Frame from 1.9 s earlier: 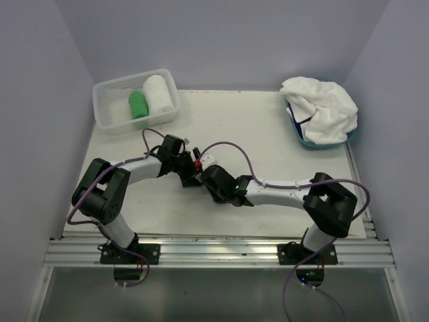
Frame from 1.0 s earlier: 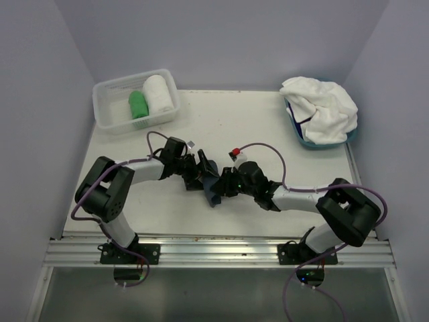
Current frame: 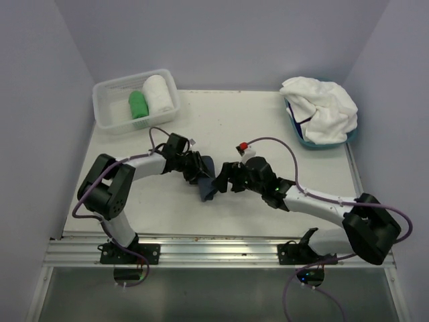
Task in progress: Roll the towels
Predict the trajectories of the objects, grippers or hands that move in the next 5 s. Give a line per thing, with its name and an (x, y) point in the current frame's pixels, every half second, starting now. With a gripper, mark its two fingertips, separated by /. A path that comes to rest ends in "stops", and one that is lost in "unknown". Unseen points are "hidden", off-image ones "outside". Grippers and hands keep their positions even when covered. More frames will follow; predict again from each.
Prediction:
dark blue rolled towel: (206, 178) (184, 138) (142, 104) (120, 94) (119, 104) (119, 108) stops
robot's left gripper: (209, 182)/(214, 178) (187, 147)/(193, 144) (138, 79)/(144, 76) (117, 96)/(123, 93) (119, 111)/(125, 109) (117, 116)/(123, 114) (117, 118)/(128, 114) (116, 116)/(129, 111) (108, 98)/(126, 90) (121, 106)/(143, 100) (165, 146)/(187, 145)
robot's right gripper: (213, 183)/(228, 179) (227, 180)/(245, 177) (227, 175)/(246, 171) (224, 178)/(242, 175) (219, 182)/(237, 178) (217, 183)/(234, 179) (214, 183)/(232, 179) (213, 183)/(231, 179) (212, 182)/(230, 178) (225, 162)/(247, 158) (296, 94)/(319, 103)

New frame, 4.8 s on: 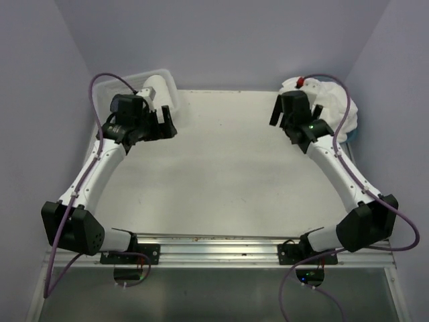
large white towel: (322, 109) (322, 109) (322, 109) (322, 95) (267, 120) (229, 149) (223, 154) (219, 143) (212, 123) (205, 104) (210, 145)
robot's left gripper: (154, 134)/(176, 132) (170, 153)/(192, 153) (163, 145)/(186, 144) (149, 132)/(173, 129) (126, 129)/(151, 122) (146, 144)/(170, 140) (176, 170)/(197, 168) (210, 183)/(225, 182) (207, 145)/(207, 145) (127, 84)/(127, 84) (134, 113)/(134, 113)
robot's right gripper: (278, 118)/(302, 124) (305, 87)/(323, 97) (315, 97)/(315, 97) (349, 54)/(349, 54) (273, 64)/(273, 64) (240, 137)/(255, 139) (259, 163)/(274, 167) (258, 165)/(265, 167) (259, 132)/(259, 132) (289, 84)/(289, 84) (289, 121)/(289, 121)

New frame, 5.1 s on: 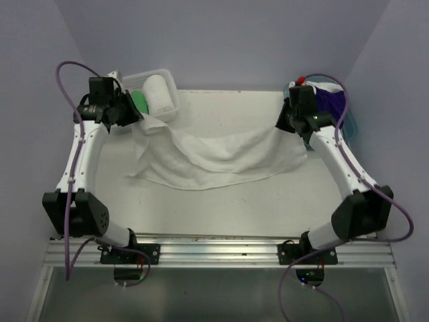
large white towel: (211, 156) (202, 155) stops
robot's left gripper: (139, 118)/(142, 117) (129, 131)/(145, 124) (159, 148)/(175, 144) (119, 172)/(133, 162) (122, 190)/(133, 178) (124, 181)/(130, 175) (126, 176)/(126, 176) (123, 188)/(131, 179) (122, 186)/(132, 174) (123, 182)/(130, 173) (126, 177)/(127, 176)
robot's right gripper: (278, 123)/(282, 124) (266, 142)/(278, 145) (259, 152)/(271, 156) (264, 155)/(275, 158) (264, 154)/(275, 157) (264, 156)/(275, 160) stops

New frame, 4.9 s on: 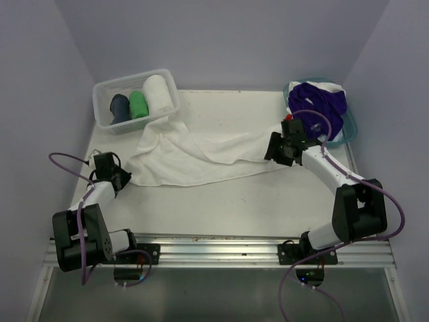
robot's left gripper: (127, 178)/(128, 177) (112, 169)/(113, 167) (107, 172)/(108, 171) (109, 169)/(110, 167) (109, 164)/(110, 162) (109, 164)/(110, 163) (110, 164)/(111, 163) (110, 164)/(111, 163) (109, 164)/(110, 163) (107, 162)/(108, 160) (107, 162)/(108, 160)
robot's right gripper: (266, 158)/(277, 161) (277, 161)/(288, 165) (288, 171)/(299, 177) (290, 162)/(290, 162) (296, 161)/(296, 161) (285, 173)/(298, 182) (285, 173)/(298, 181) (292, 174)/(295, 176) (295, 167)/(298, 169) (292, 181)/(299, 184) (292, 178)/(300, 181)

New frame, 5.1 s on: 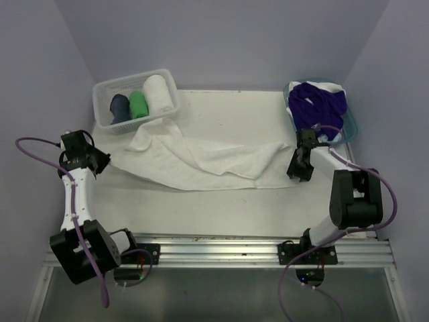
large white towel: (200, 160) (200, 160) (200, 157) (204, 137) (209, 159) (214, 191) (211, 194) (213, 180) (213, 178) (212, 174) (211, 169)
robot's left gripper: (107, 162)/(108, 160) (107, 162)/(108, 160) (108, 154)/(109, 153) (90, 102)/(91, 101) (47, 85)/(48, 83) (40, 122)/(42, 121) (115, 145)/(116, 144) (122, 141)/(123, 140) (112, 138)/(113, 137) (114, 121)/(115, 120) (115, 115)/(116, 114)
robot's right gripper: (292, 177)/(300, 180) (294, 177)/(294, 177) (301, 162)/(301, 162) (341, 110)/(341, 110) (402, 137)/(402, 137) (397, 160)/(397, 160) (316, 150)/(316, 150) (308, 137)/(308, 137) (317, 140)/(317, 140) (312, 119)/(312, 119) (310, 118)/(310, 118)

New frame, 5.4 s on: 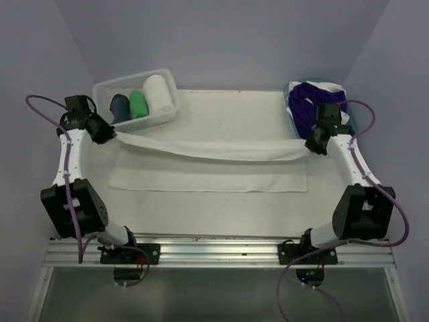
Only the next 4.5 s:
robot's left gripper: (114, 136)/(115, 134) (122, 164)/(123, 163) (115, 143)/(116, 142) (118, 141)/(119, 139) (117, 141)/(118, 139) (119, 156)/(120, 155) (121, 164)/(122, 163) (117, 164)/(118, 163) (119, 173)/(120, 171) (119, 177)/(120, 175)
robot's right gripper: (313, 149)/(313, 149) (314, 171)/(314, 171) (318, 138)/(318, 138) (315, 127)/(315, 127) (320, 134)/(320, 134) (318, 164)/(319, 164) (314, 181)/(314, 181) (315, 180)/(315, 180) (313, 186)/(313, 186) (314, 186)/(314, 186)

